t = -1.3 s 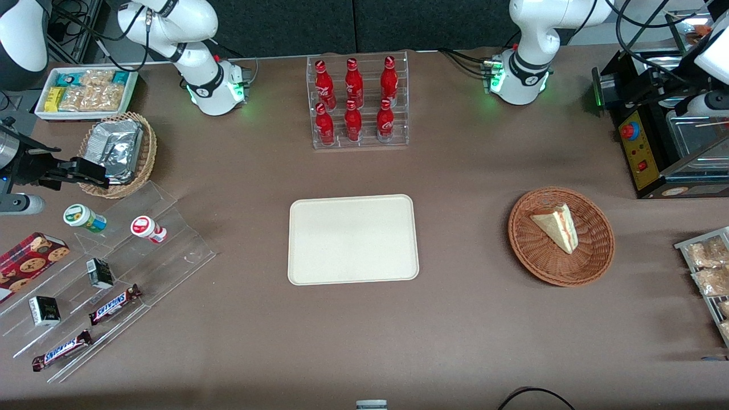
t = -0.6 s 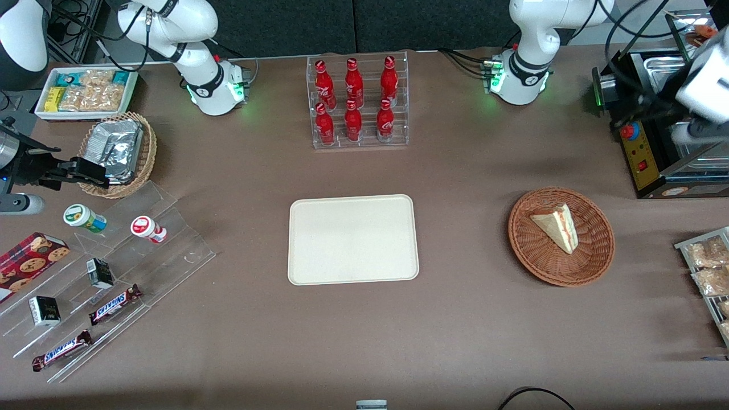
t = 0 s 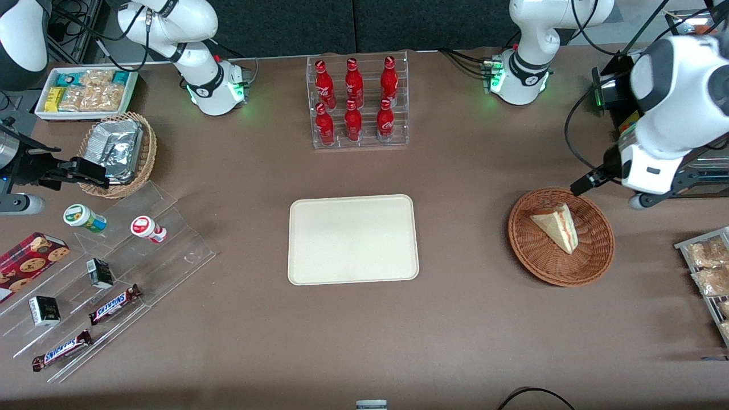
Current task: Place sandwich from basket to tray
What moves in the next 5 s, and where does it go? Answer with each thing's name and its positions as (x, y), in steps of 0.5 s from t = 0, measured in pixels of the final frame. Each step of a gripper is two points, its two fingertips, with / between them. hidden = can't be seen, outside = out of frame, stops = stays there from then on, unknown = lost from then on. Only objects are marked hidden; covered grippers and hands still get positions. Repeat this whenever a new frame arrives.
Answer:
triangular sandwich: (558, 227) (558, 227) (558, 228) (558, 229) (558, 229) (556, 224) (540, 210) (491, 198) (419, 202) (385, 218) (376, 226)
gripper: (576, 192)/(607, 174) (567, 203)/(590, 182) (556, 212)/(576, 193) (550, 222)/(569, 204) (550, 224)/(562, 210) (553, 217)/(558, 212) (547, 194)/(551, 191) (488, 178)/(494, 176) (414, 180)/(420, 179) (381, 202)/(386, 201) (369, 207)/(374, 207)

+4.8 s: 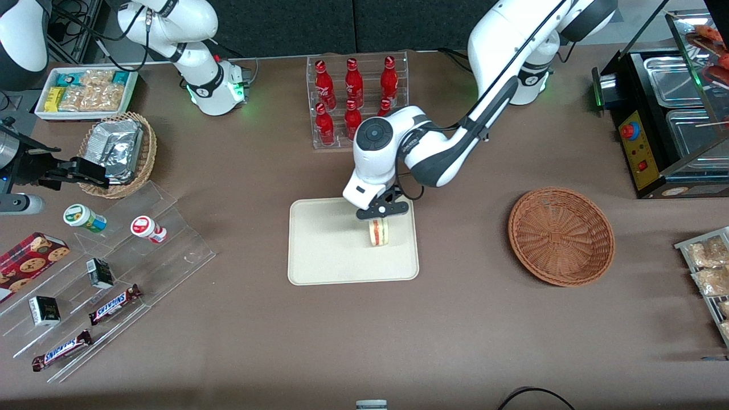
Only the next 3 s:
gripper: (375, 208)/(380, 207) (369, 211)/(374, 210) (366, 220)/(371, 219) (359, 223)/(376, 220) (368, 206)/(402, 196) (443, 183)/(483, 170) (506, 171)/(550, 162)

